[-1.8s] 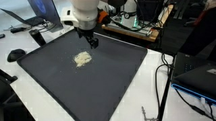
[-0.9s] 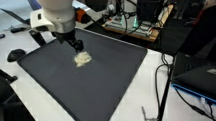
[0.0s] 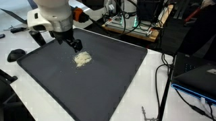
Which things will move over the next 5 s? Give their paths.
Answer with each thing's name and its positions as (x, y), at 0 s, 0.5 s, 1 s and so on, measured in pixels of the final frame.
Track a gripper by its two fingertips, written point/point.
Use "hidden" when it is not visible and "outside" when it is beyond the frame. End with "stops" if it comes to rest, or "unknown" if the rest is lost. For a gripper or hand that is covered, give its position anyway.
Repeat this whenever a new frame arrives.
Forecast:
gripper: (61, 43)/(76, 51) (61, 43)/(76, 51) (61, 43)/(75, 51) (54, 44)/(69, 50) (53, 46)/(68, 48) (55, 49)/(69, 48) (57, 50)/(69, 47) (60, 52)/(70, 48) (64, 52)/(72, 50) (71, 46)/(76, 44) (77, 41)/(81, 40)

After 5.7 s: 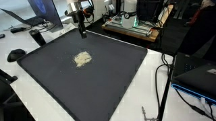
gripper: (84, 39)/(86, 38) (85, 35)/(87, 36) (85, 33)/(90, 37) (84, 28)/(92, 34) (84, 30)/(96, 37) (75, 46)/(88, 51) (72, 57)/(83, 61) (73, 61)/(83, 65) (74, 62)/(84, 65) (74, 61)/(84, 64) (74, 61)/(84, 64)

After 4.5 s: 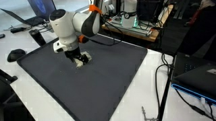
gripper: (74, 61)/(84, 65) (74, 61)/(84, 64) (73, 61)/(84, 63) (75, 61)/(83, 62) (79, 61)/(81, 61) (81, 61)/(81, 61) (81, 60)/(82, 60) (81, 60)/(81, 60) (79, 60)/(82, 60) (77, 56)/(85, 58) (76, 50)/(89, 53)

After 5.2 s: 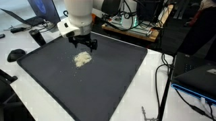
gripper: (77, 47)/(90, 51) (75, 47)/(89, 53) (68, 52)/(82, 58) (73, 56)/(86, 63) (79, 51)/(91, 57) (81, 45)/(92, 50) (79, 43)/(89, 47) (78, 44)/(88, 45) (76, 38)/(83, 36) (71, 38)/(77, 36) (63, 41)/(71, 40)

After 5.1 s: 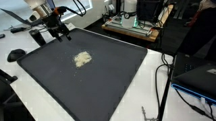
gripper: (62, 41)/(70, 40) (58, 43)/(68, 42) (60, 45)/(71, 46) (61, 48)/(72, 51) (63, 49)/(74, 55) (63, 53)/(73, 60) (63, 53)/(73, 59) (67, 50)/(78, 54) (76, 49)/(86, 52) (77, 49)/(88, 51) (77, 50)/(87, 53)

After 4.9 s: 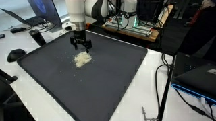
gripper: (77, 50)/(87, 53) (78, 53)/(88, 56) (80, 55)/(89, 57) (81, 56)/(87, 57) (83, 57)/(84, 57) (83, 57)/(84, 57) (83, 57)/(83, 57) (82, 57)/(84, 57) (77, 53)/(85, 54) (76, 46)/(88, 49) (80, 43)/(92, 47)

